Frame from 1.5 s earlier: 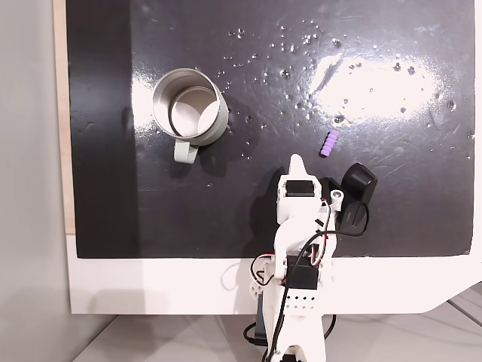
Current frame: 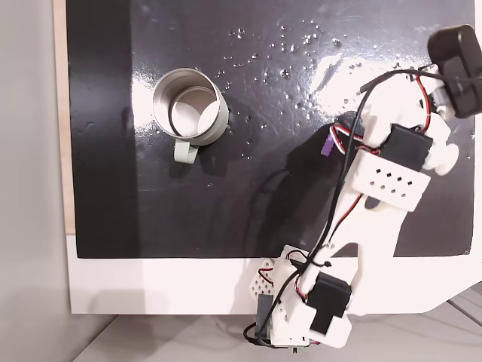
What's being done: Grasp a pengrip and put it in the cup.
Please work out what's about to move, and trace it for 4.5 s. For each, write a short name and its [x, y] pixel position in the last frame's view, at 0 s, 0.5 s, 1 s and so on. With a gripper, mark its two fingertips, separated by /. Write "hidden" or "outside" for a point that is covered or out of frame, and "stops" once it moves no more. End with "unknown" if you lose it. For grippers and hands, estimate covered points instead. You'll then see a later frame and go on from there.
purple pen grip: [329, 143] [329, 143] [329, 143] hidden hidden hidden hidden [229, 170] hidden hidden
gripper: [374, 92]/[374, 92] [360, 111]/[360, 111] [347, 134]/[358, 116] [340, 145]/[350, 127] [334, 150]/[338, 143] [336, 145]/[336, 145] [295, 147]/[295, 146] [231, 171]/[231, 170] [170, 121]/[170, 121] [171, 106]/[178, 101]

